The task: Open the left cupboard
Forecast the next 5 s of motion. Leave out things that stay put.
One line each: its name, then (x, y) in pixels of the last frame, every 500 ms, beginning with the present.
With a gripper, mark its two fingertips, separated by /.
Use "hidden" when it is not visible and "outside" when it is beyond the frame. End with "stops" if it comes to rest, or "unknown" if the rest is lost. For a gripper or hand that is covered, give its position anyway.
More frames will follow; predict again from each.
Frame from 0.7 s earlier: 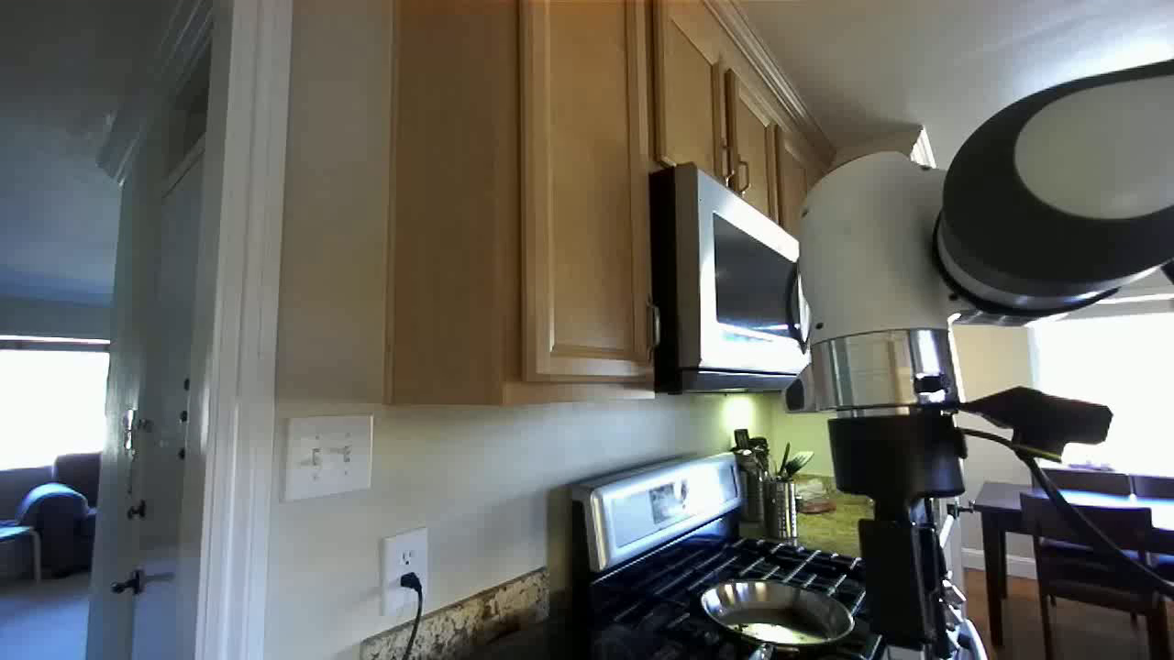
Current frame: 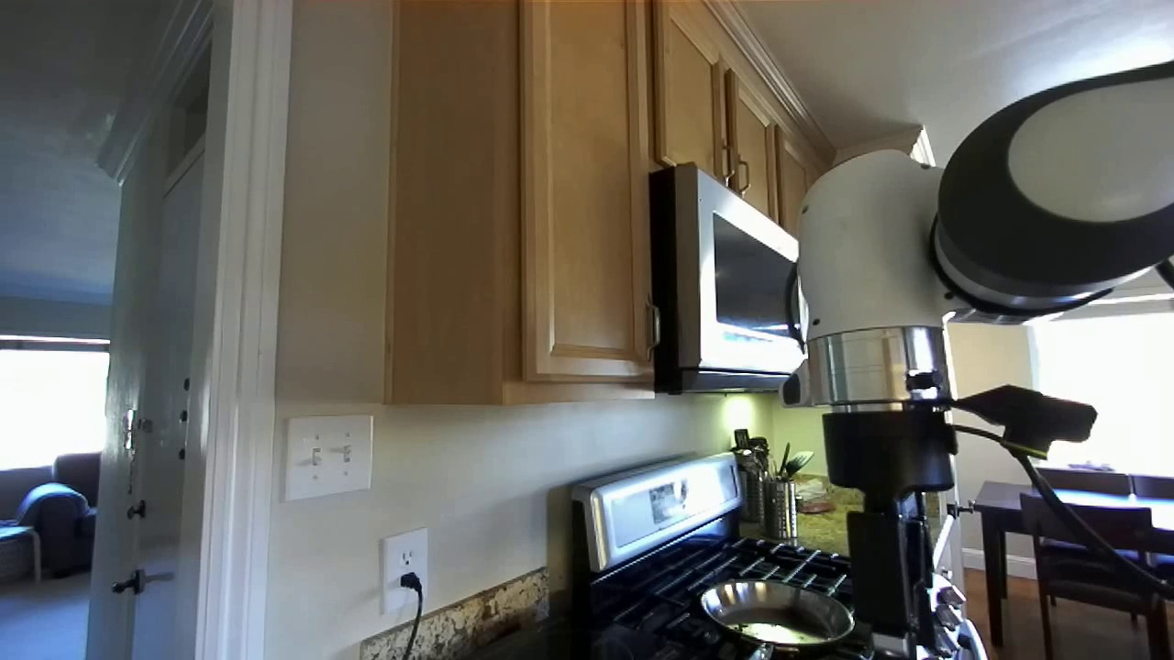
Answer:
black two-finger gripper: (890, 656)/(937, 655) (824, 593)/(872, 590) (759, 529)/(806, 526) (705, 471)/(754, 467) (695, 427)/(745, 423) (669, 374)/(721, 373) (652, 339)/(701, 341) (645, 325)/(687, 326) (631, 317)/(663, 326) (631, 313)/(648, 322) (641, 313)/(649, 318)

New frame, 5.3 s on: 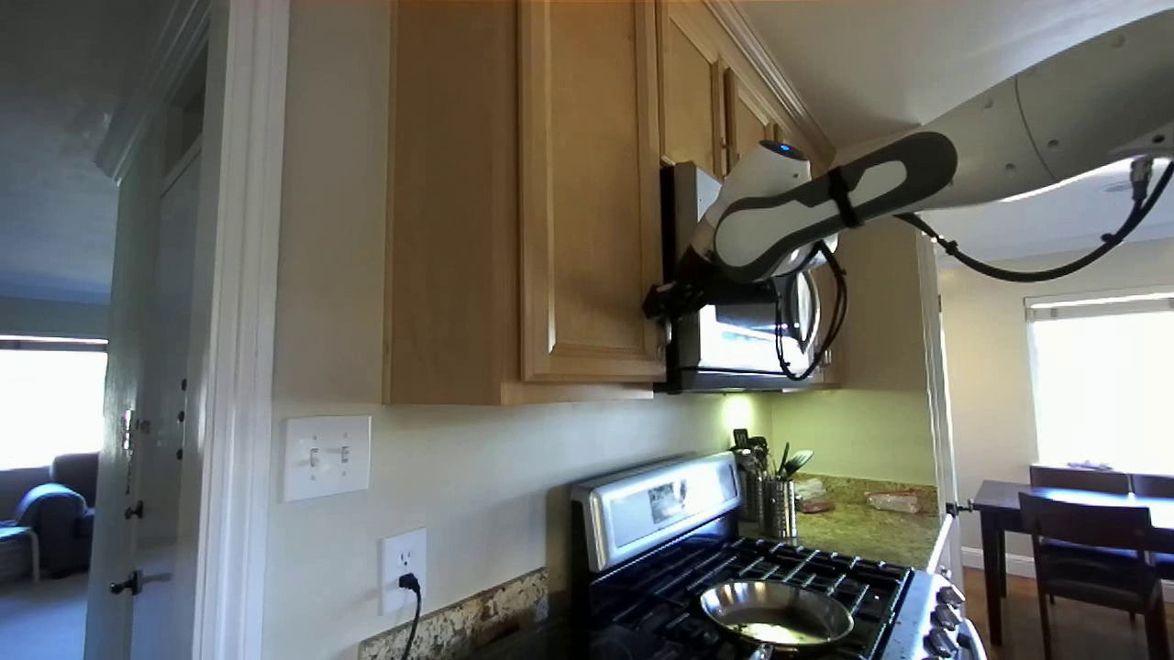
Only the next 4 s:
wooden cupboard door with metal handle: (591, 189) (598, 189) (608, 189) (625, 189) (637, 189) (626, 189) (623, 189) (614, 189) (605, 189)
black two-finger gripper: (648, 312)/(655, 317) (662, 310)/(670, 316) (686, 309)/(694, 316) (716, 306)/(725, 312) (728, 306)/(740, 316) (720, 337)/(734, 350) (740, 387)/(755, 402) (762, 458)/(773, 472) (781, 519)/(789, 533)

